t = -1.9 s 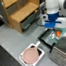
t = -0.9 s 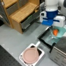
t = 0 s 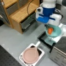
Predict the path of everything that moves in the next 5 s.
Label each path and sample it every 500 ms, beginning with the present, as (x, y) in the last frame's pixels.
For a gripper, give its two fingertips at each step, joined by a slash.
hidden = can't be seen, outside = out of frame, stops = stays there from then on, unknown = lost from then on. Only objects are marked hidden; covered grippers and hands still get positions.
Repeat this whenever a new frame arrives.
teal bowl: (53, 31) (50, 29) (47, 29) (43, 28) (36, 27) (33, 29) (28, 31) (23, 33) (18, 34) (16, 35) (17, 38)
orange toy carrot: (50, 31) (47, 30) (45, 29) (42, 29) (39, 30) (36, 31) (32, 33) (26, 35) (22, 37) (20, 38) (21, 40)
robot gripper: (46, 26)/(47, 27) (42, 25)/(44, 26) (40, 24)/(42, 24) (36, 23)/(38, 24) (30, 22)/(31, 23) (27, 23)/(28, 24) (22, 25)/(23, 26) (17, 27)/(18, 28) (13, 29)/(14, 30) (11, 30)/(12, 31) (12, 33)/(13, 34)

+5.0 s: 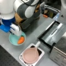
teal bowl: (17, 38) (18, 40) (17, 41) (15, 41) (14, 42) (14, 42) (14, 42) (14, 44) (13, 43) (14, 43) (14, 43)
orange toy carrot: (21, 40) (21, 42) (20, 43) (18, 43) (17, 43) (17, 43) (17, 44) (17, 45) (12, 44) (14, 46) (14, 46)
robot gripper: (12, 33)/(13, 34) (12, 35)/(13, 36) (12, 36)/(13, 37) (10, 37)/(11, 38) (9, 37)/(10, 38) (9, 37)/(10, 38) (9, 38)/(10, 39) (9, 38)/(10, 39) (7, 37)/(11, 40) (6, 36)/(13, 41) (6, 36)/(13, 41)

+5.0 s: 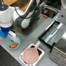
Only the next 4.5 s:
robot gripper: (6, 36)/(13, 41) (6, 36)/(13, 41) (7, 36)/(14, 41) (7, 36)/(14, 42) (7, 32)/(14, 37) (12, 31)/(20, 36) (20, 30)/(29, 35) (28, 27)/(38, 32) (31, 24)/(41, 28) (32, 23)/(41, 28)

